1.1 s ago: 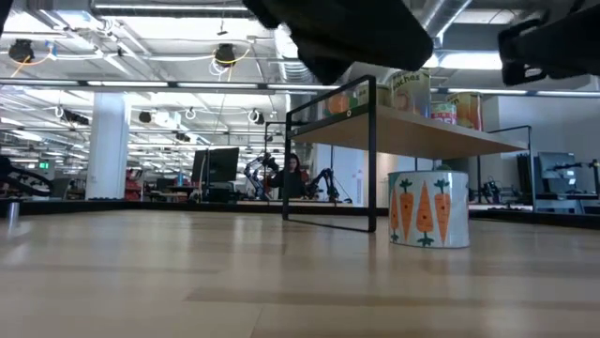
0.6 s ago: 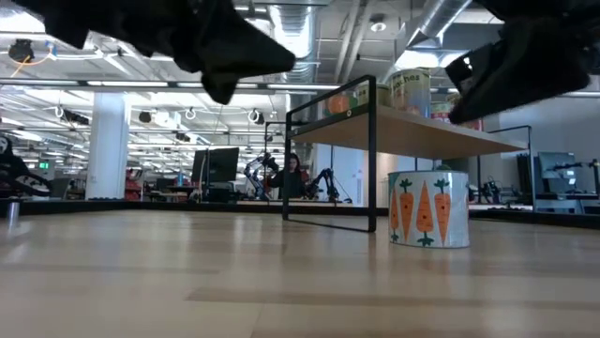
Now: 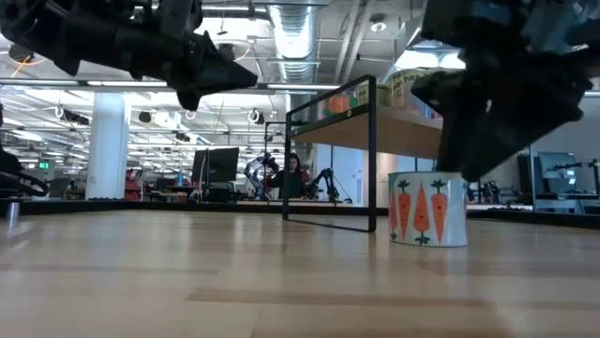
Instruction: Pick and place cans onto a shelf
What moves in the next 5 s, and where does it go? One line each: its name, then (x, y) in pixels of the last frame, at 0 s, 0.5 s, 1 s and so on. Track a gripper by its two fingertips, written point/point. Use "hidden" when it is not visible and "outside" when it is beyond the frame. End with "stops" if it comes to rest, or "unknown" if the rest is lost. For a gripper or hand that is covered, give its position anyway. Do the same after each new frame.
white can with carrot drawings: (427, 209) (441, 206) (447, 132) (422, 48) (380, 98) stops
robot's left gripper: (257, 82)/(257, 82) (223, 75)/(223, 75) (182, 87)/(182, 87) (158, 70)/(158, 70) (157, 80)/(157, 80) (165, 97)/(165, 97) (165, 97)/(165, 97) (162, 101)/(162, 101) (166, 92)/(166, 92) (165, 86)/(165, 86) (164, 84)/(164, 84)
robot's right gripper: (468, 179)/(443, 176) (463, 180)/(455, 179) (497, 96)/(493, 96) (428, 12)/(427, 12) (386, 75)/(386, 75) (384, 79)/(383, 79) (381, 80)/(378, 82) (380, 25)/(378, 26) (404, 6)/(404, 6) (449, 38)/(449, 38) (470, 45)/(470, 45)

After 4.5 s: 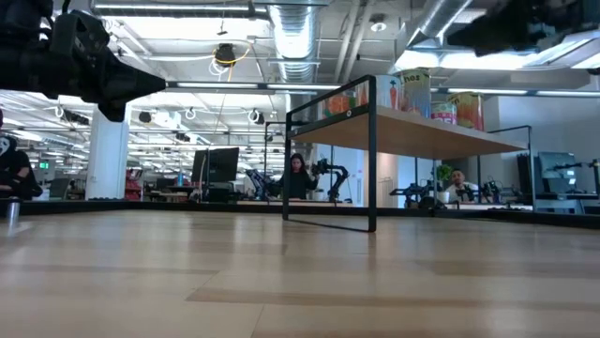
robot's right gripper: (449, 38)/(449, 38) (470, 45)/(470, 45) (466, 72)/(466, 72) (458, 98)/(458, 98) stops

